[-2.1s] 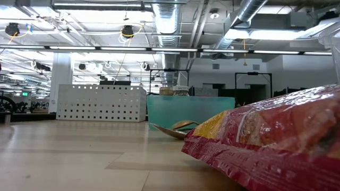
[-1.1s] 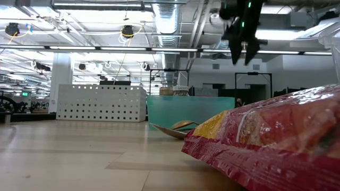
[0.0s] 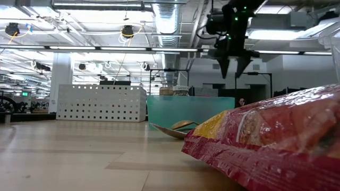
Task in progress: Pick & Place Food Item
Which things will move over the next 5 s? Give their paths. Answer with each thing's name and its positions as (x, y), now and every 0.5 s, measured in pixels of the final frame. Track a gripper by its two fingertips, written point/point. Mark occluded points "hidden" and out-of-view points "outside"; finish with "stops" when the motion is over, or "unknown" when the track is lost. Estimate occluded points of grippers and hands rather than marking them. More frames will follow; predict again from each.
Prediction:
red and green snack packet: hidden hidden hidden hidden hidden hidden (222, 28) (214, 16) (208, 11) (204, 9) (198, 8)
robot's left gripper: outside outside outside outside outside outside (163, 11)/outside (190, 18)/outside (189, 19)/outside (189, 21)/outside (189, 14)/outside
robot's right gripper: (224, 78)/(237, 78) (223, 98)/(239, 97) (230, 114)/(247, 114) (229, 114)/(237, 114) (236, 100)/(237, 100) (238, 55)/(238, 55) (235, 24)/(235, 24) (226, 3)/(226, 3) outside outside outside

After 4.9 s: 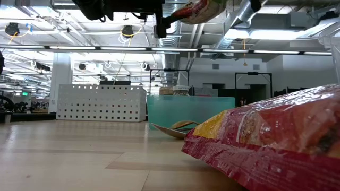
red and green snack packet: (199, 9) (194, 4) (192, 2) (193, 1) (181, 8) (157, 29) (136, 57) (116, 78) (106, 89) (104, 95) hidden
robot's left gripper: (188, 13)/outside (191, 14)/outside (190, 9)/outside (190, 2)/outside (187, 7)/outside (135, 27)/(138, 19) (124, 57)/(127, 51) (113, 75)/(117, 71) (104, 87)/(108, 84) (98, 86)/(107, 82) (93, 92)/(100, 89)

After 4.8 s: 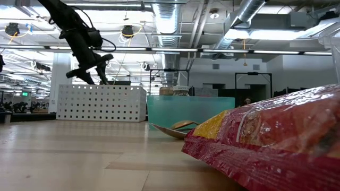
robot's left gripper: (97, 88)/(106, 84) (96, 95)/(97, 95) (99, 88)/(99, 88) (95, 82)/(96, 82) (92, 96)/(92, 96) (90, 98)/(90, 98) (104, 74)/(104, 74) outside outside (52, 69)/(67, 45) (107, 114)/(130, 92)
robot's right gripper: outside outside outside outside outside outside outside outside/(230, 2) outside/(233, 8) outside/(235, 4) outside

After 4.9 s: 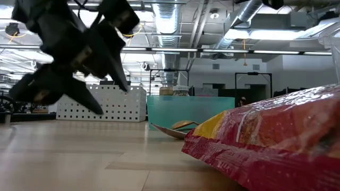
silver metal spoon: (194, 134) (194, 134) (194, 134) (194, 134) (204, 134) (202, 109) (190, 67) (196, 29) (200, 27) (202, 23) (201, 24)
robot's left gripper: (101, 107)/(124, 85) (145, 133)/(164, 113) (144, 134)/(160, 118) (145, 134)/(161, 118) (173, 149)/(189, 134) (175, 138)/(176, 137) (150, 75)/(150, 75) (144, 40)/(144, 40) (161, 34)/(161, 34) stops
robot's right gripper: outside/(234, 2) outside outside outside outside outside/(243, 0) outside outside (198, 2)/(198, 15) (182, 26)/(183, 34) (188, 35)/(188, 36)

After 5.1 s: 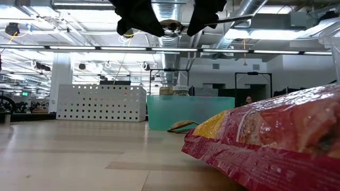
silver metal spoon: (201, 24) (209, 30) (255, 25) (304, 16) hidden hidden hidden hidden hidden hidden hidden
robot's left gripper: (162, 34)/(162, 33) (147, 45)/(150, 41) (126, 40)/(131, 35) (126, 43)/(130, 36) (127, 43)/(131, 36) (127, 43)/(131, 36) (127, 43)/(131, 36) (127, 43)/(131, 36) (127, 43)/(131, 36) (134, 27)/(136, 19) (167, 10)/outside
robot's right gripper: (188, 36)/(188, 36) (198, 42)/(198, 42) (241, 26)/(241, 26) (321, 20)/(321, 20) outside outside outside outside outside outside/(324, 4) outside

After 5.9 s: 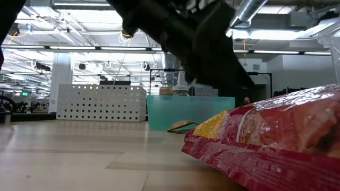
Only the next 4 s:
robot's left gripper: (241, 85)/(250, 80) (250, 106)/(255, 108) (249, 120)/(253, 124) (244, 127)/(247, 131) (234, 136)/(235, 141) (228, 143)/(228, 145) (223, 146)/(223, 146) (216, 128)/(216, 129) (217, 77)/(217, 77)

